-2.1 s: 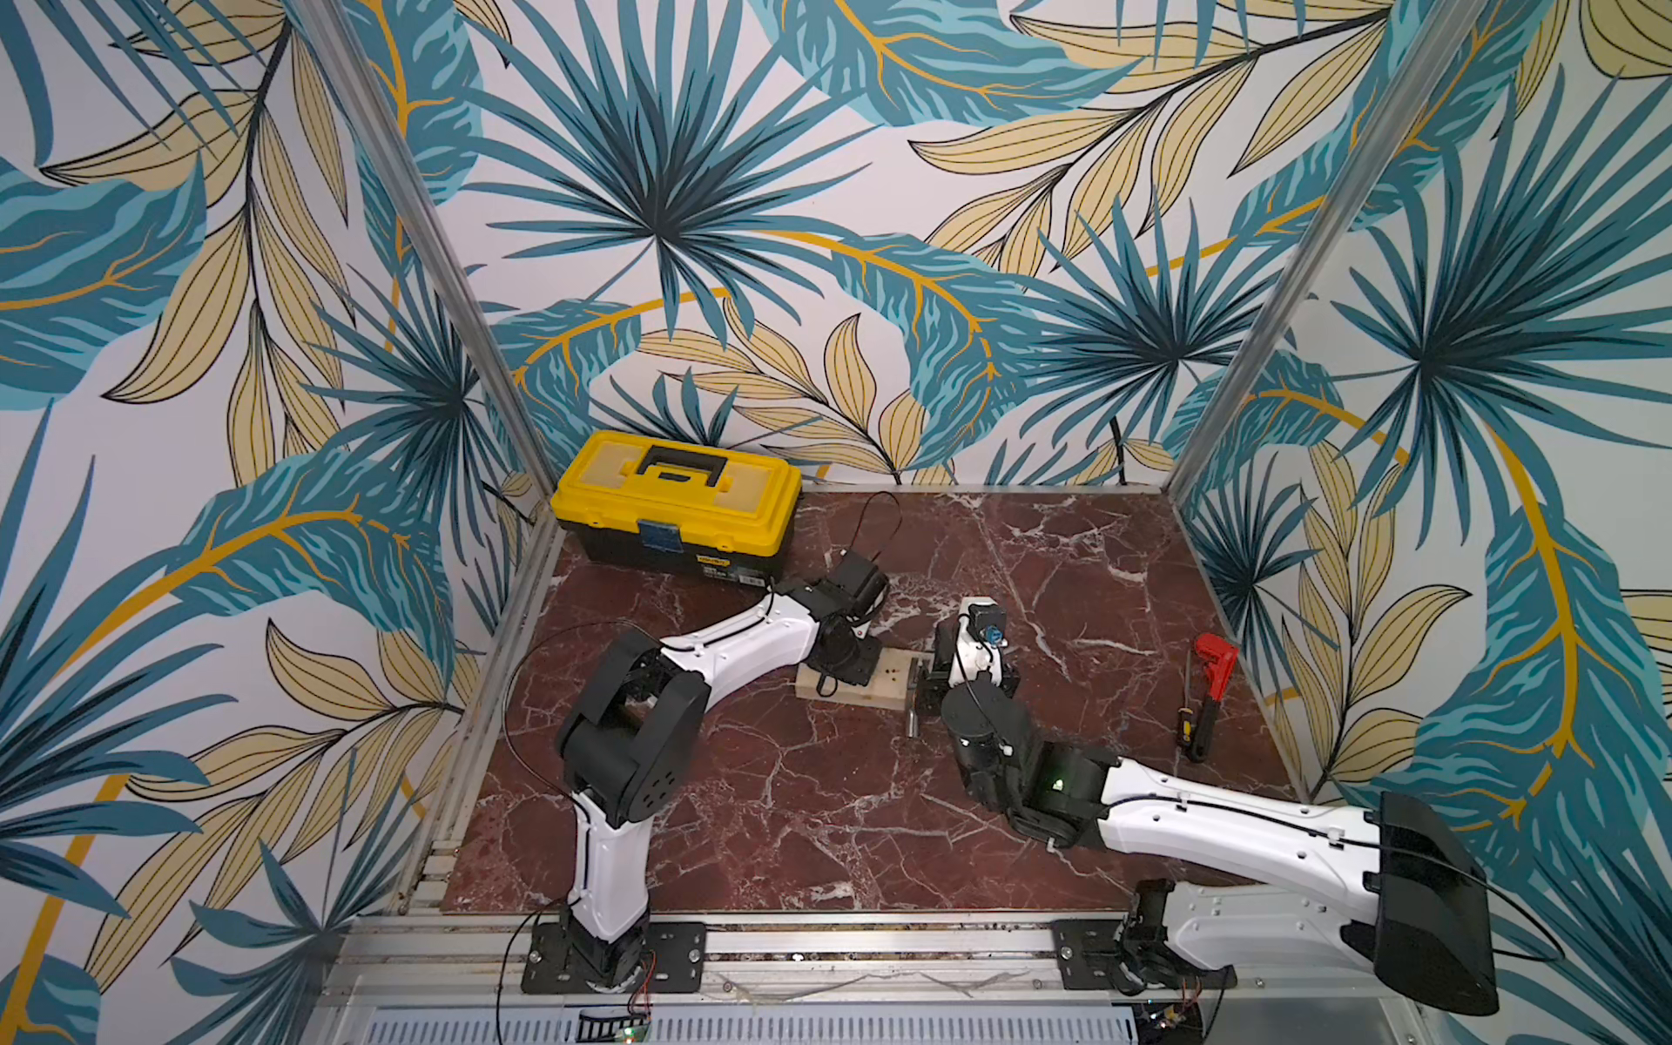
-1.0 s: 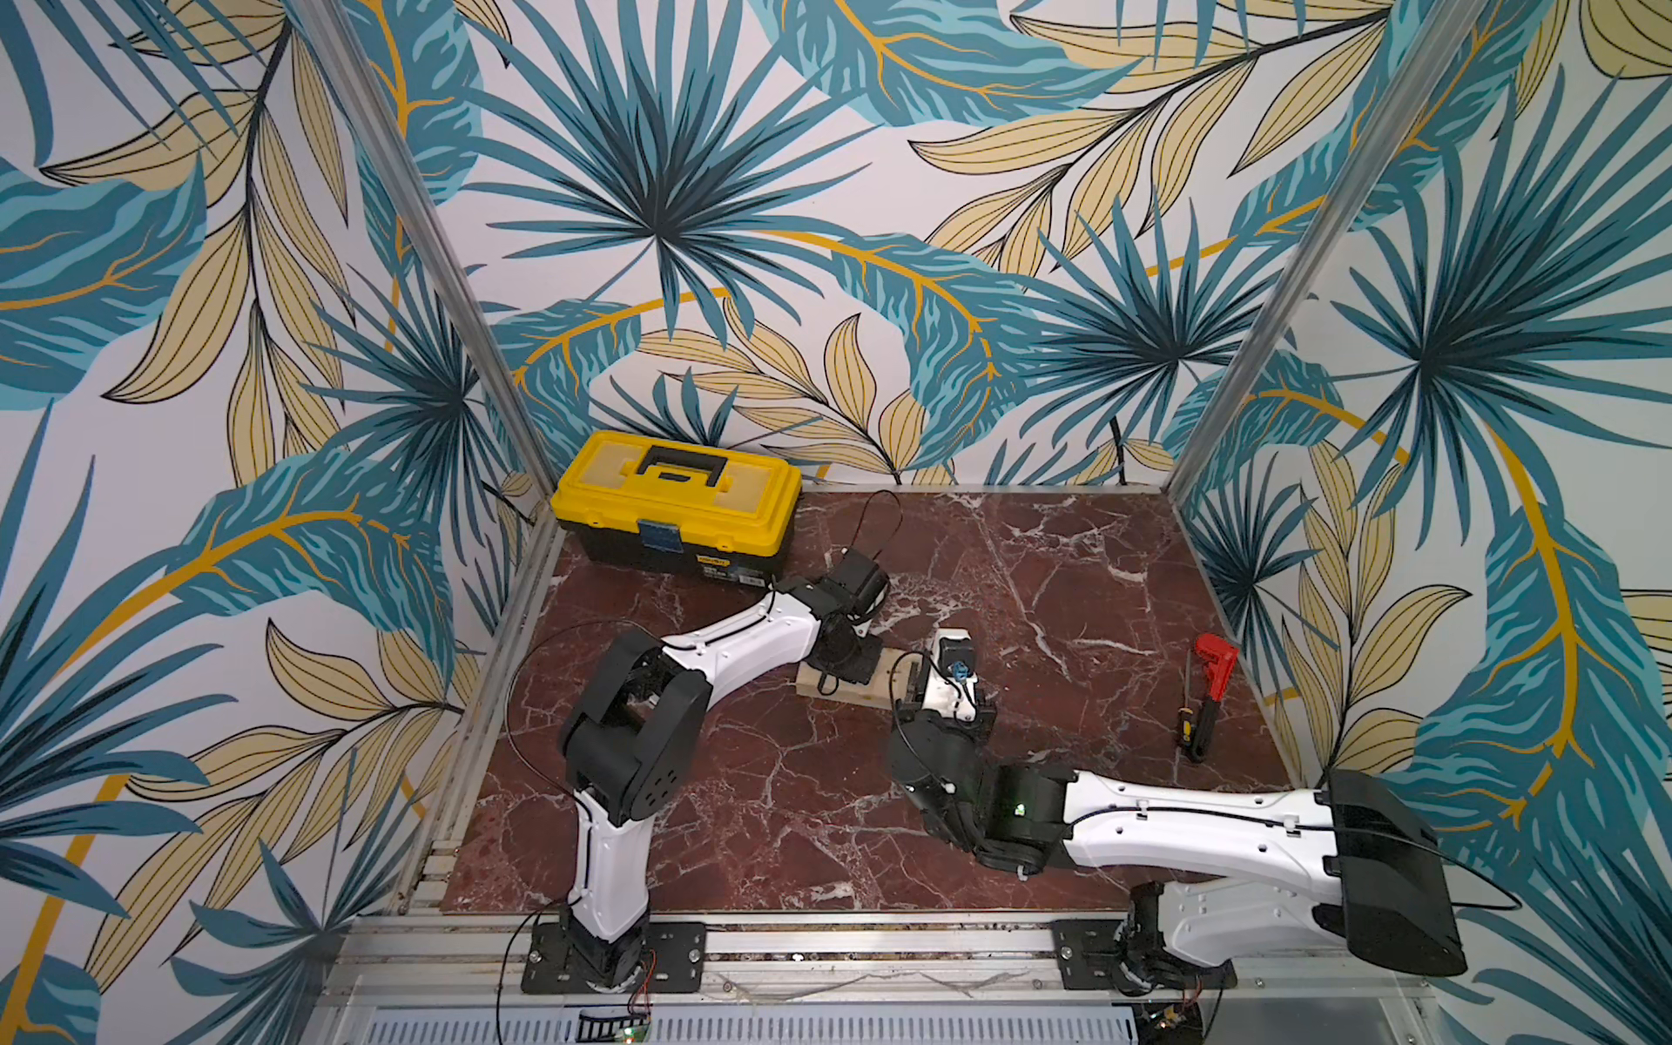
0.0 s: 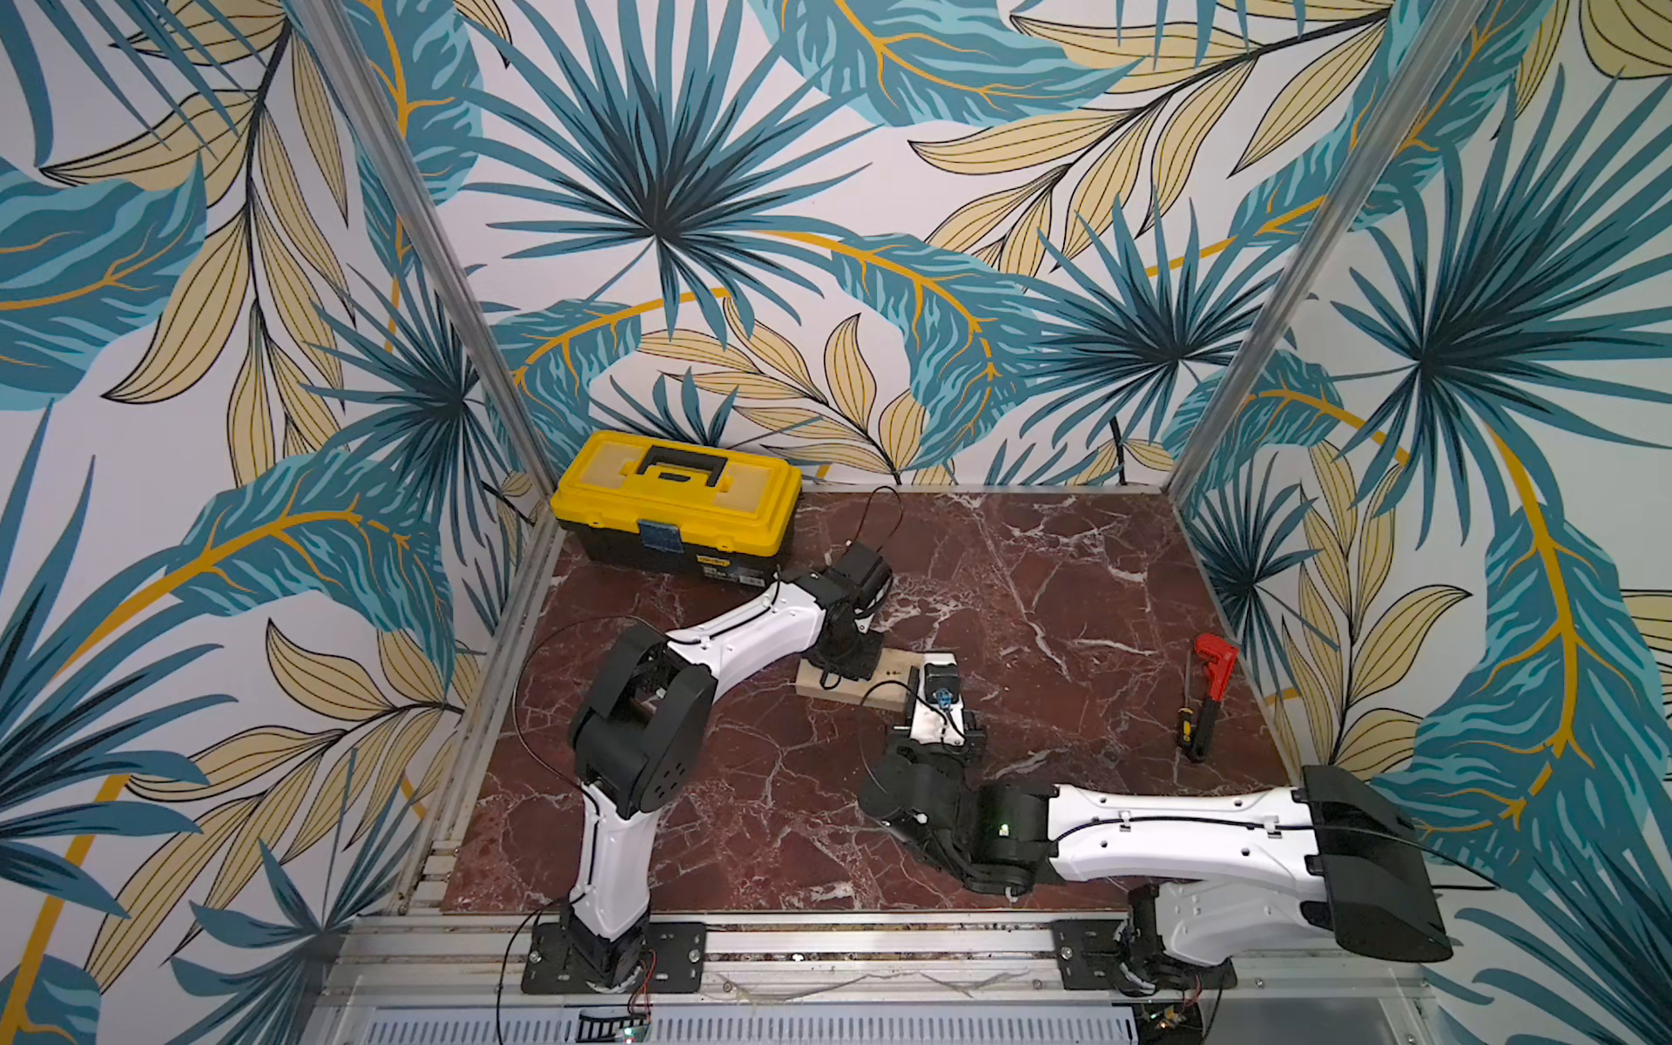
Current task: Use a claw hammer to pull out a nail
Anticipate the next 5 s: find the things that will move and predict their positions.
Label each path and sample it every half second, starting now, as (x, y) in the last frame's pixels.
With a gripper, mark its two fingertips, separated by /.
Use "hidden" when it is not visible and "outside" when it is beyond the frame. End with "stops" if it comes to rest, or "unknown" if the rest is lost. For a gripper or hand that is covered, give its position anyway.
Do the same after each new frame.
claw hammer with orange and black handle: (922, 711) (918, 711) (913, 711) hidden hidden hidden hidden (961, 637) (957, 635) stops
right gripper: (912, 726)/(933, 726) (906, 731)/(927, 731) (901, 735)/(922, 735) (910, 734)/(931, 732) (930, 728)/(951, 724) (956, 697)/(969, 688) (986, 649)/(987, 633) (1015, 600)/(1005, 578) (1018, 585)/(1005, 562) (1014, 578)/(1001, 556) (1011, 573)/(997, 552)

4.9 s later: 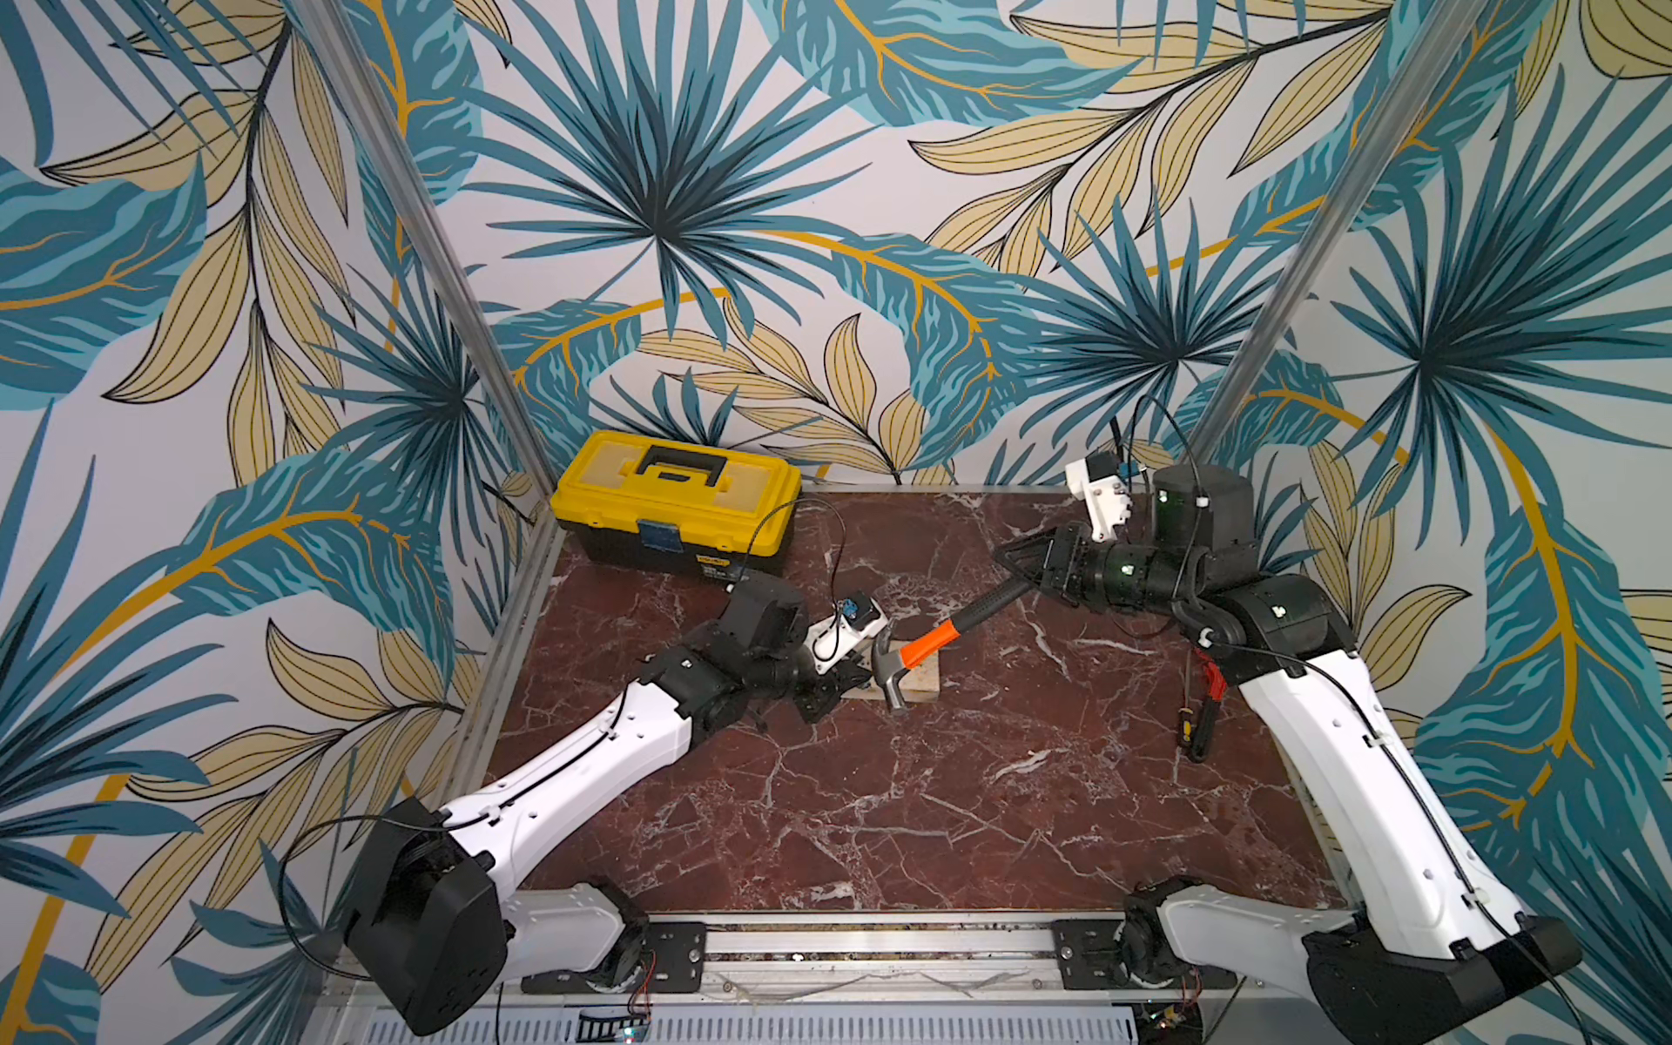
claw hammer with orange and black handle: (946, 630) (946, 635) (946, 635) (940, 664) (984, 672) (997, 678) (1000, 679) (995, 673) (981, 660) (967, 605) (950, 563)
left gripper: (846, 698)/(870, 666) (844, 698)/(867, 666) (841, 695)/(862, 664) (836, 692)/(860, 658) (793, 696)/(805, 655) (779, 705)/(790, 666) (772, 707)/(783, 671) (773, 685)/(784, 653) (783, 650)/(793, 621) (832, 611)/(835, 592) (864, 593)/(864, 578)
right gripper: (1011, 572)/(998, 551) (1008, 577)/(995, 556) (1008, 580)/(995, 559) (1003, 603)/(990, 580) (1036, 623)/(1020, 602) (1043, 630)/(1028, 610) (1045, 632)/(1029, 611) (1040, 628)/(1025, 608) (1033, 623)/(1020, 597) (1034, 581)/(1028, 555) (1036, 552)/(1034, 525)

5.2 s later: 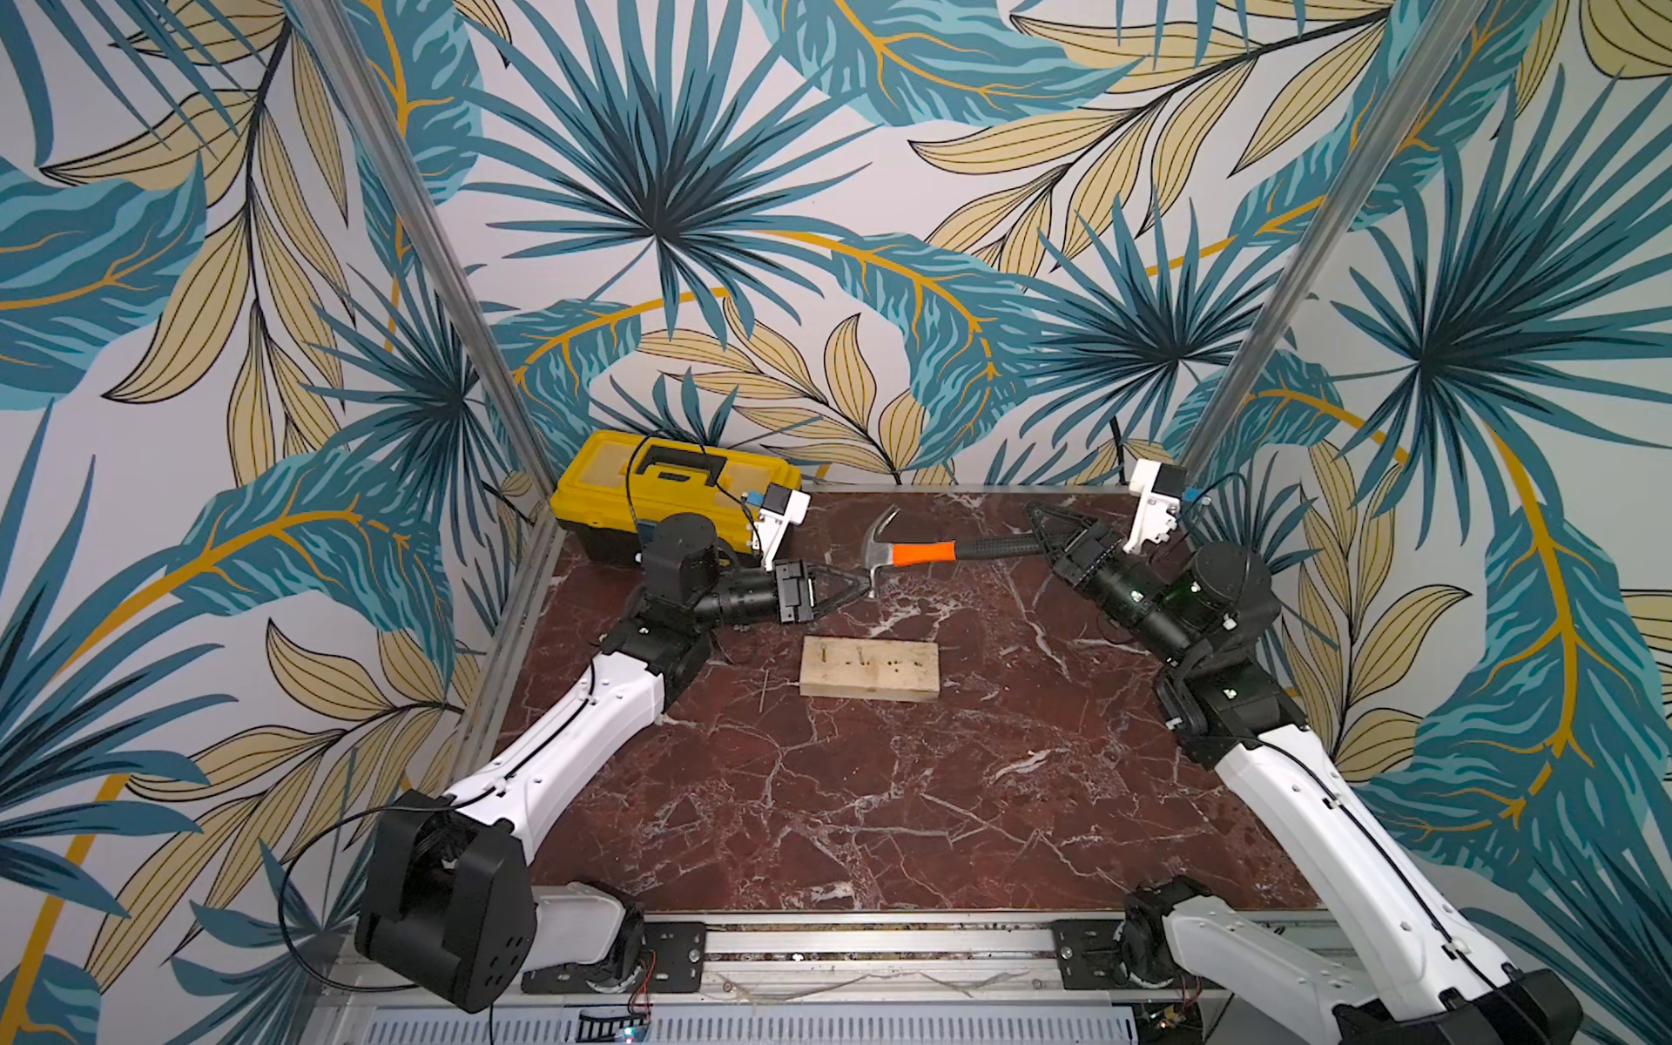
claw hammer with orange and black handle: (943, 551) (935, 558) (926, 565) (926, 571) (921, 573) (909, 572) (901, 576) (890, 577) (879, 574) stops
left gripper: (870, 590)/(870, 577) (869, 590)/(869, 575) (868, 590)/(868, 573) (870, 594)/(870, 576) (863, 590)/(863, 573) (851, 577)/(851, 562) (840, 572)/(840, 556) (826, 564)/(825, 548) stops
right gripper: (1037, 546)/(1035, 517) (1029, 548)/(1029, 521) (1021, 551)/(1023, 524) (1019, 554)/(1021, 528) (1012, 562)/(1014, 536) (1001, 574)/(1003, 548) (1005, 589)/(1009, 562) (995, 598)/(1001, 574) (970, 595)/(977, 571) (938, 580)/(946, 556) (934, 570)/(945, 551)

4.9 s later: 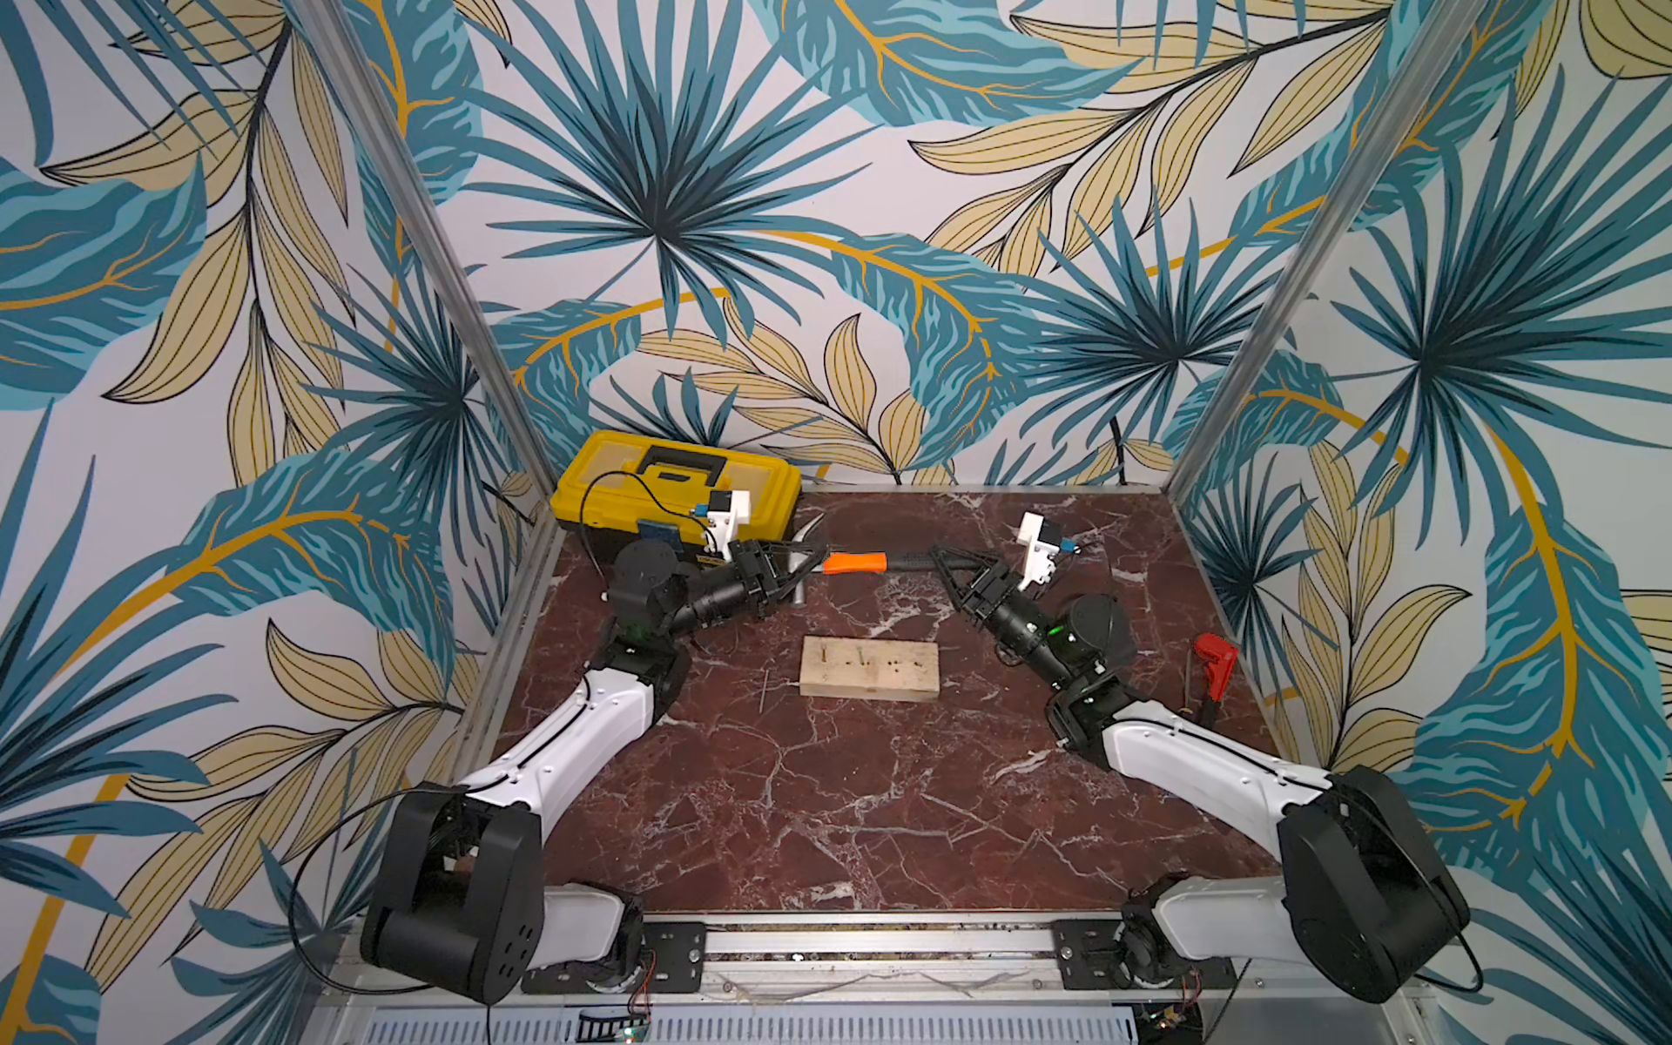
claw hammer with orange and black handle: (873, 562) (878, 564) (880, 570) (878, 563) (909, 591) (957, 628) (982, 661) (980, 653) (977, 653) (968, 649) (956, 656)
left gripper: (818, 564)/(815, 549) (823, 570)/(820, 554) (823, 572)/(820, 556) (821, 568)/(818, 552) (816, 573)/(811, 558) (804, 611)/(803, 597) (794, 658)/(794, 640) (797, 679)/(799, 648) (812, 690)/(812, 658) (817, 690)/(822, 661) (828, 692)/(841, 666)
right gripper: (933, 570)/(943, 551) (940, 570)/(951, 551) (954, 575)/(964, 554) (951, 570)/(962, 549) (986, 597)/(995, 574) (1023, 623)/(1028, 598) (1027, 645)/(1021, 617) (1027, 632)/(1016, 606) (1021, 627)/(1011, 601) (1005, 615)/(993, 592) (982, 619)/(967, 598)

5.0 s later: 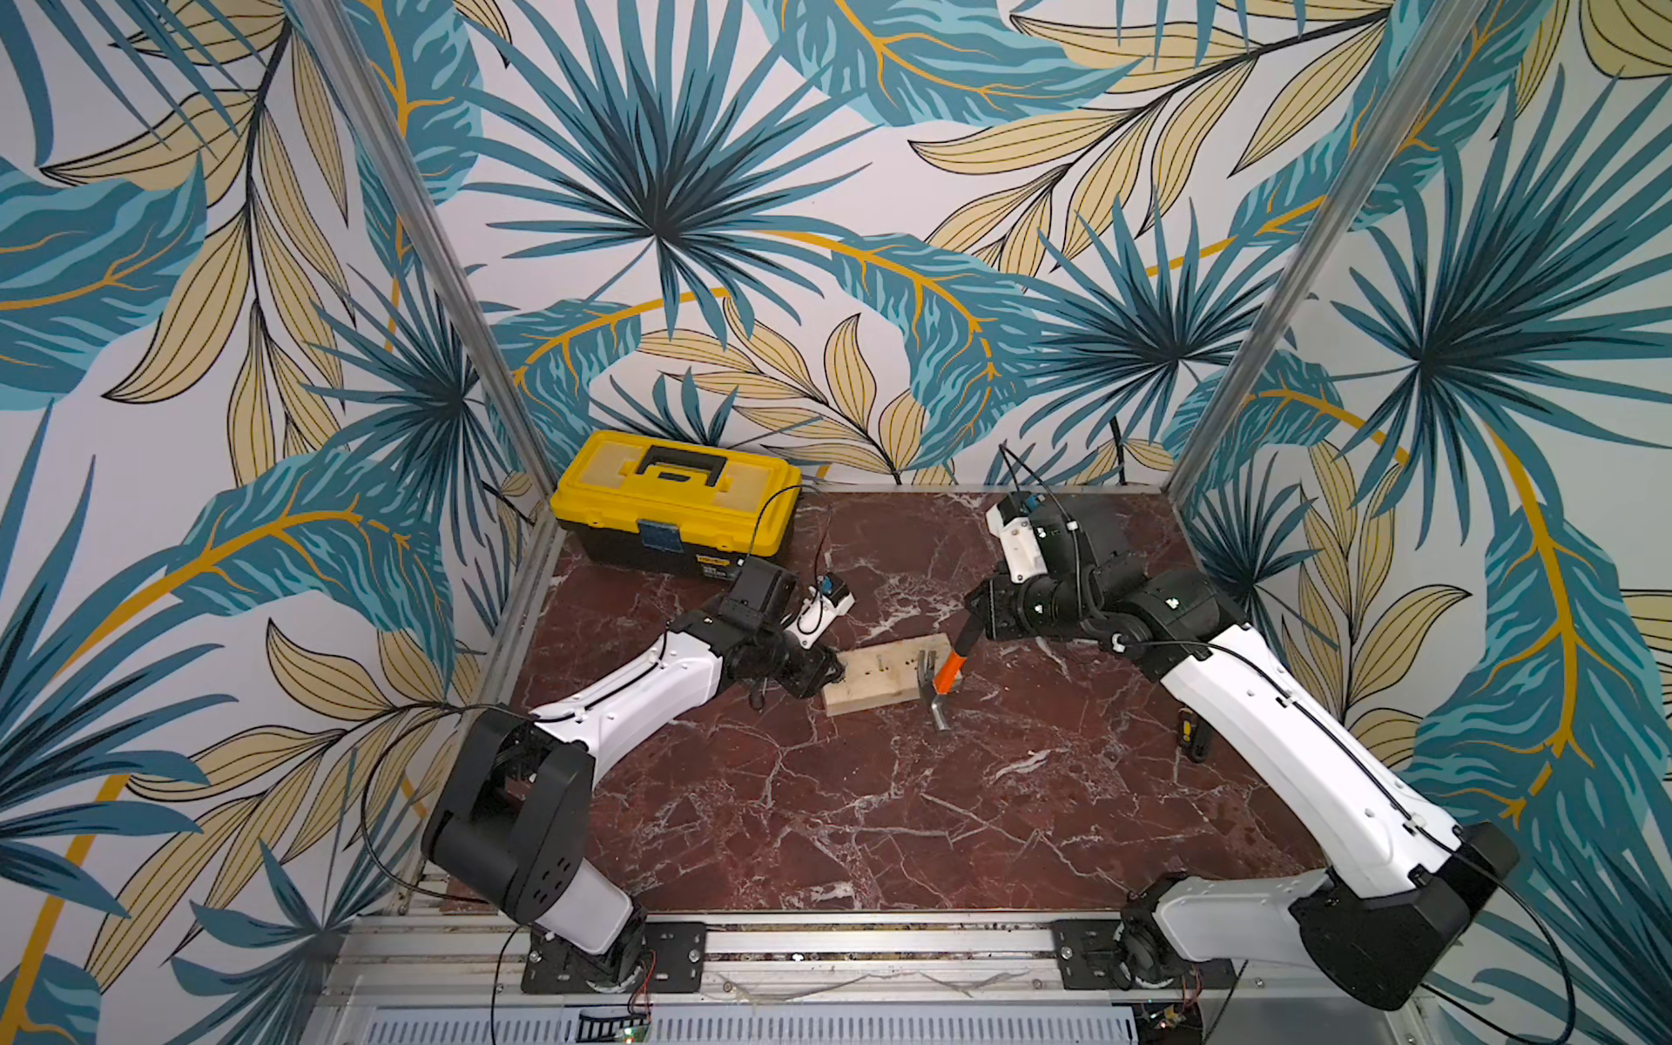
claw hammer with orange and black handle: (956, 656) (943, 661) (936, 663) (925, 662) (912, 661) stops
right gripper: (982, 619)/(967, 598) (967, 617)/(951, 598) (957, 617)/(942, 600) (948, 611)/(930, 599) (935, 606)/(917, 598) (924, 603)/(906, 596) (919, 604)/(900, 596) (914, 606)/(893, 599) (912, 609)/(891, 601) (916, 628)/(896, 617) (915, 630)/(895, 619)

